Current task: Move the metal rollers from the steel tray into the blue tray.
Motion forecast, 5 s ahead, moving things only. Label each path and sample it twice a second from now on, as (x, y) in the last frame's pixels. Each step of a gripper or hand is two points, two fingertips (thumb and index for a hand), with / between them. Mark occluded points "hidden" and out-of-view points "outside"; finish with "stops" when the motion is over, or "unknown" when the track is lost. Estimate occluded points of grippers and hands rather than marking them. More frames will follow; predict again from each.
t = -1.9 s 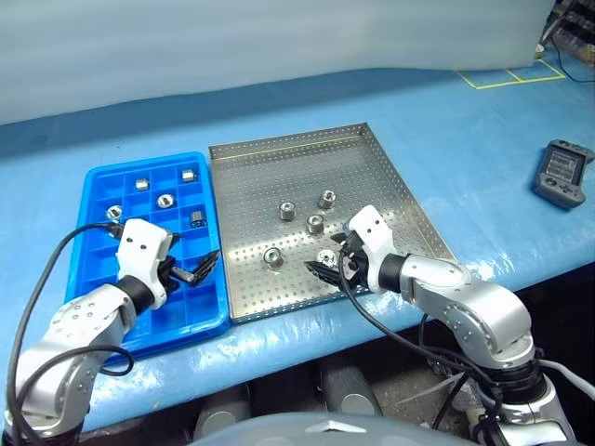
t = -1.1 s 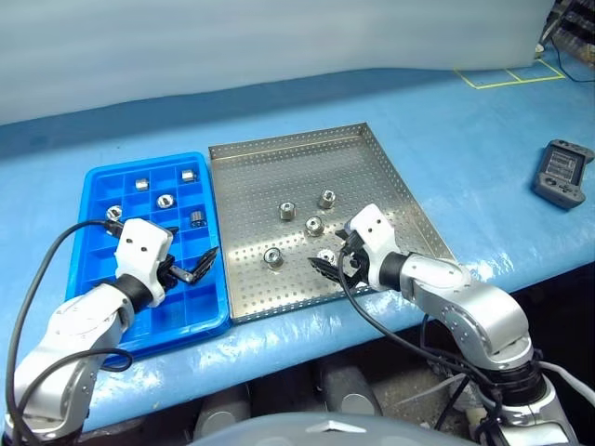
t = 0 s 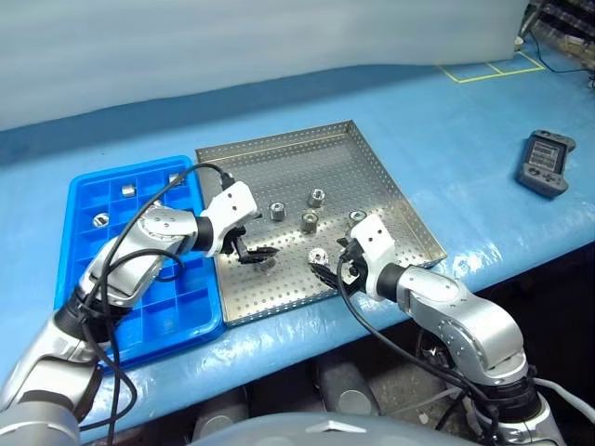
metal roller: (265, 259) (253, 260) (258, 239) (149, 208) (121, 244) hidden (90, 275) (85, 280) (78, 285) (78, 285) hidden
metal roller: (277, 211) (264, 212) (266, 212) (279, 210) (293, 211) (296, 211) (274, 212) (260, 206) (248, 197) (205, 180) (133, 238)
metal roller: (309, 222) (294, 222) (295, 222) (308, 221) (320, 223) (323, 224) (303, 222) (294, 222) (289, 221) (289, 221) (316, 222)
shiny metal roller: (318, 257) (306, 256) (308, 256) (319, 257) hidden (332, 260) (316, 256) (307, 254) (302, 254) (303, 254) hidden
metal roller: (316, 198) (302, 196) (304, 196) (318, 198) (332, 200) (335, 201) (312, 198) (302, 196) (297, 196) (297, 195) (327, 198)
left gripper: (261, 216)/(279, 250) (256, 243)/(266, 273) (257, 229)/(264, 250) (142, 201)/(159, 207) (112, 237)/(131, 239) (129, 176)/(176, 178) (242, 177)/(277, 190) (257, 184)/(284, 197) (242, 187)/(265, 195) (195, 178)/(219, 180) (121, 238)/(151, 239)
right gripper: (309, 265)/(337, 241) (310, 265)/(341, 242) (305, 263)/(335, 240) (280, 264)/(308, 235) (271, 266)/(297, 236) (281, 264)/(308, 236) (294, 263)/(324, 237) (296, 263)/(327, 238) (294, 263)/(326, 239) (289, 265)/(320, 241) (271, 271)/(298, 242)
human hand: outside outside outside outside outside outside (456, 246)/(450, 238) (404, 219)/(399, 211) (339, 186)/(336, 177) (456, 265)/(450, 251) outside

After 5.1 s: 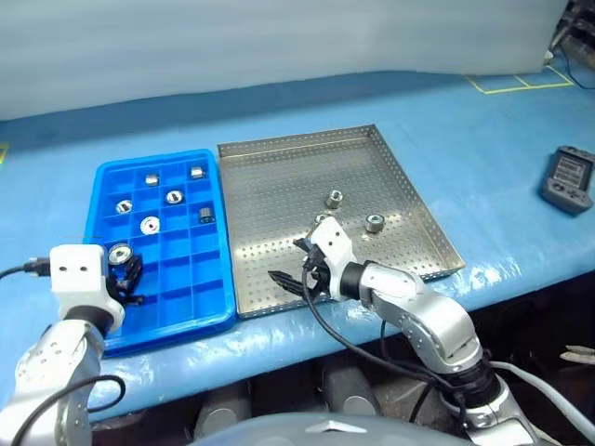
metal roller: hidden (129, 245) hidden (115, 248) (93, 264) (78, 275) (78, 275) (78, 275) (85, 270) (86, 269) (73, 280)
metal roller: (120, 255) (140, 268) hidden hidden hidden (113, 297) (113, 297) (113, 297) (118, 293) (120, 292) (109, 302)
metal roller: (323, 223) (333, 224) (328, 223) (320, 223) (300, 221) (289, 221) (327, 179) (328, 184) (334, 185) (335, 185) (322, 184)
shiny metal roller: hidden hidden hidden (328, 258) (313, 255) (303, 254) (303, 254) (303, 254) (308, 255) (309, 255) (299, 254)
metal roller: (334, 199) (344, 201) (339, 200) (330, 199) (310, 195) (297, 195) (297, 195) (297, 195) (303, 195) (304, 195) (293, 196)
left gripper: (108, 255)/(139, 256) (129, 266)/(158, 266) (134, 252)/(179, 258) (194, 203)/(233, 216) (267, 200)/(295, 224) (276, 213)/(305, 230) (275, 216)/(303, 231) (271, 216)/(300, 232) (276, 203)/(304, 229) (300, 175)/(328, 202) (316, 158)/(345, 178)
right gripper: (268, 272)/(293, 242) (258, 277)/(281, 242) (266, 276)/(289, 243) (292, 270)/(319, 242) (308, 268)/(338, 243) (309, 268)/(340, 244) (304, 269)/(336, 244) (301, 269)/(332, 244) (299, 263)/(329, 238) (301, 275)/(331, 250) (297, 279)/(329, 255)
human hand: outside outside outside outside (502, 238)/(496, 228) (300, 226)/(283, 213) (325, 189)/(323, 171) (386, 196)/(382, 187) (554, 305)/(549, 297) (562, 321)/(557, 312) (552, 308)/(547, 299)

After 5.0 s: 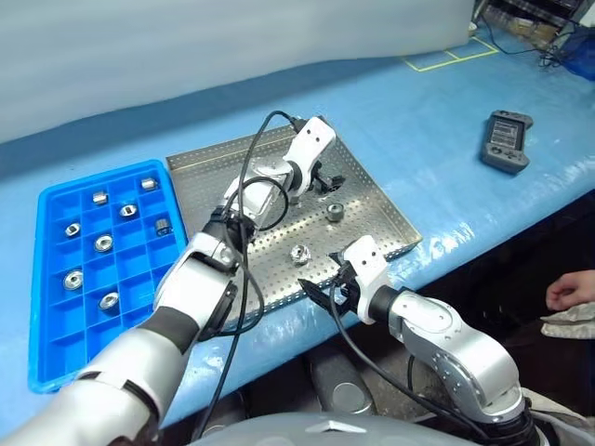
metal roller: (73, 280) (34, 319) (13, 347) (0, 371) hidden hidden hidden hidden hidden hidden hidden
metal roller: (109, 302) (76, 335) (58, 360) (44, 382) hidden hidden hidden hidden hidden hidden hidden
metal roller: (322, 184) hidden hidden hidden hidden (173, 201) hidden hidden hidden (189, 192) hidden
shiny metal roller: (299, 254) (274, 255) (259, 258) (244, 262) hidden hidden (190, 282) (200, 276) (199, 277) (207, 273) (208, 272)
metal roller: (293, 196) hidden hidden hidden (171, 219) (150, 229) hidden hidden hidden hidden hidden
left gripper: (316, 158)/(345, 178) (299, 158)/(328, 175) (281, 150)/(313, 162) (266, 136)/(302, 144) (251, 124)/(292, 131) (225, 119)/(266, 123) (204, 123)/(241, 128) (191, 124)/(232, 130) (173, 144)/(221, 149) (166, 165)/(209, 171) (174, 174)/(215, 183)
right gripper: (297, 279)/(329, 255) (304, 284)/(338, 261) (309, 284)/(343, 263) (324, 286)/(361, 270) (334, 290)/(373, 273) (337, 292)/(378, 279) (337, 296)/(378, 282) (333, 293)/(374, 278) (335, 295)/(376, 281) (330, 290)/(372, 277) (327, 290)/(369, 277)
human hand: (552, 308)/(547, 299) (512, 268)/(508, 260) (487, 246)/(480, 241) (467, 233)/(458, 229) (403, 208)/(394, 208) (374, 208)/(366, 213) (371, 200)/(364, 198) (386, 206)/(379, 205) (383, 204)/(375, 202) (392, 209)/(384, 205) (395, 210)/(387, 205)

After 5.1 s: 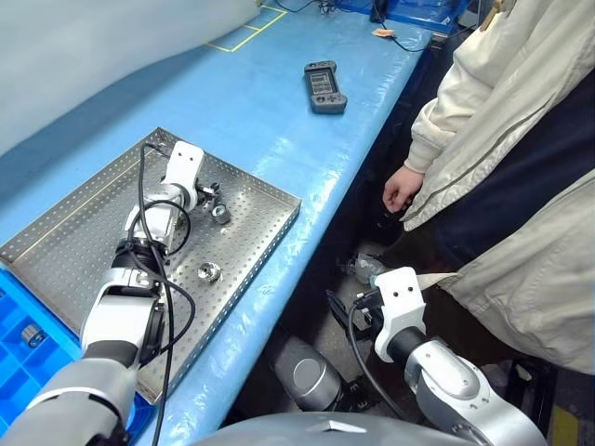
metal roller: hidden hidden hidden hidden hidden (114, 255) (139, 236) (138, 236) (137, 239) (106, 258) (90, 270)
metal roller: hidden hidden hidden hidden (107, 310) (146, 281) (165, 263) (165, 263) (164, 266) (138, 283) (124, 293)
metal roller: hidden (186, 193) (183, 157) (150, 164) (99, 217) (74, 274) (93, 297) (99, 306) hidden (95, 324) (81, 339)
shiny metal roller: (208, 272) (208, 272) (215, 269) (247, 263) (291, 258) (334, 258) (348, 262) (346, 262) (345, 261) (325, 255) (306, 260)
metal roller: hidden hidden (189, 213) (223, 207) (279, 196) (331, 199) (351, 203) (349, 203) (347, 203) (320, 199) (306, 198)
left gripper: (177, 175)/(218, 185) (175, 179)/(203, 186) (175, 145)/(197, 148) (142, 153)/(165, 151) (89, 206)/(111, 201) (63, 263)/(85, 252) (84, 283)/(108, 274) (94, 276)/(125, 269) (111, 202)/(168, 203) (216, 208)/(258, 225) (243, 232)/(277, 257)
right gripper: (326, 290)/(368, 277) (326, 289)/(368, 276) (322, 285)/(363, 271) (300, 281)/(337, 260) (268, 277)/(297, 246) (239, 285)/(260, 245) (230, 295)/(247, 252) (233, 293)/(252, 252) (247, 278)/(271, 242) (301, 242)/(329, 230) (302, 266)/(317, 247)
human hand: (395, 210)/(387, 205) (396, 210)/(388, 205) (406, 213)/(398, 209) (449, 240)/(441, 235) (510, 281)/(503, 275) (563, 342)/(555, 336) (578, 374)/(571, 369) (576, 374)/(570, 368) (575, 372)/(569, 365) (553, 337)/(546, 332) (539, 321)/(532, 315)

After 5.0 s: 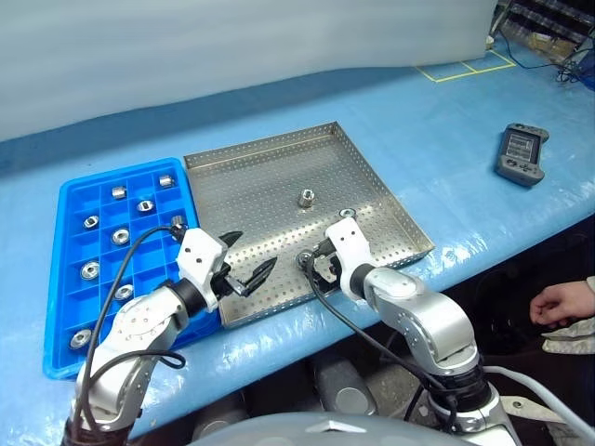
metal roller: (90, 270) (96, 266) (107, 258) (112, 254) (117, 251) (121, 248) (130, 243) (154, 228) (155, 226) (158, 223) (159, 222)
metal roller: (124, 293) (129, 289) (139, 282) (143, 279) (147, 277) (150, 275) hidden (178, 256) (178, 255) (180, 251) (181, 251)
metal roller: (81, 339) (86, 334) (94, 325) (99, 320) (103, 317) (107, 313) (113, 306) (134, 287) (135, 284) (137, 280) (137, 279)
shiny metal roller: (306, 260) (300, 258) (295, 240) (296, 238) (299, 240) (292, 232) (249, 194) (215, 209) (217, 212) (213, 209) (205, 205)
metal roller: (306, 198) (311, 198) (322, 199) (327, 199) (331, 200) (336, 201) (344, 203) (369, 209) (367, 209) (369, 210) (372, 211)
left gripper: (243, 232)/(277, 257) (243, 245)/(277, 270) (239, 247)/(274, 271) (237, 250)/(273, 274) (236, 252)/(271, 276) (228, 251)/(265, 272) (187, 238)/(232, 249) (123, 258)/(178, 255) (126, 256)/(181, 254) (119, 271)/(174, 265) (120, 271)/(176, 265)
right gripper: (302, 266)/(317, 247) (294, 263)/(307, 247) (299, 251)/(310, 234) (296, 245)/(308, 230) (291, 243)/(305, 230) (277, 233)/(294, 221) (230, 197)/(250, 185) (203, 217)/(220, 202) (205, 221)/(222, 204) (199, 217)/(218, 201) (189, 213)/(211, 196)
human hand: (539, 321)/(532, 315) (544, 328)/(535, 321) (552, 340)/(545, 334) (557, 346)/(550, 339) (561, 350)/(554, 344) (565, 356)/(558, 350) (572, 368)/(564, 363) (591, 406)/(587, 399) (590, 409)/(586, 401) (592, 414)/(587, 407) (592, 415)/(588, 408)

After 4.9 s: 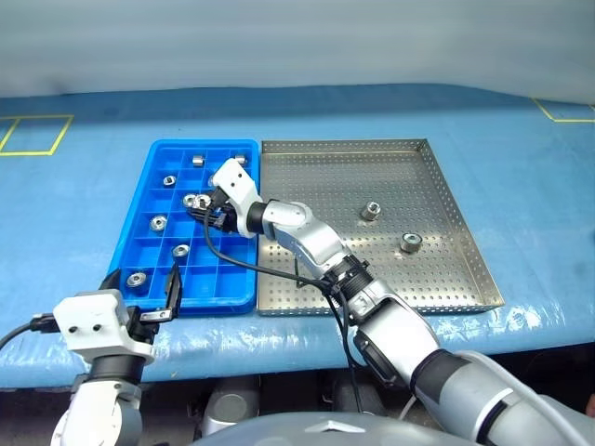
metal roller: (158, 223) (163, 220) (174, 216) (174, 216) (137, 235) (101, 256) (102, 256) (103, 256) (105, 255) stops
metal roller: (180, 251) (185, 249) (194, 244) (194, 244) hidden (131, 282) (132, 281) (133, 281) (134, 280) stops
metal roller: (137, 280) (140, 277) (150, 270) (150, 270) (117, 295) (88, 323) (89, 323) (90, 322) (91, 321) stops
shiny metal roller: (203, 203) (212, 214) (218, 208) (218, 216) (190, 230) hidden hidden hidden hidden hidden hidden
metal roller: (371, 211) (375, 213) (385, 216) (385, 216) (351, 204) (318, 202) (320, 200) (320, 200) (320, 201) (320, 203) (324, 178)
left gripper: (120, 269)/(176, 263) (119, 280)/(175, 273) (120, 283)/(177, 276) (126, 270)/(182, 266) (185, 223)/(230, 233) (214, 214)/(255, 228) (212, 218)/(253, 232) (210, 223)/(250, 236) stops
right gripper: (187, 211)/(209, 193) (199, 222)/(218, 205) (207, 216)/(225, 200) (193, 205)/(216, 182) (230, 177)/(262, 158) (289, 186)/(323, 179) (302, 201)/(332, 193) (308, 211)/(335, 201) (303, 202)/(331, 194) (299, 195)/(328, 189) (300, 195)/(328, 189)
human hand: (592, 415)/(588, 408) outside outside outside (586, 355)/(576, 334) (382, 159)/(381, 151) (394, 205)/(392, 195) (450, 260)/(447, 248) (399, 208)/(398, 195) (335, 172)/(324, 164) (326, 179)/(317, 174)

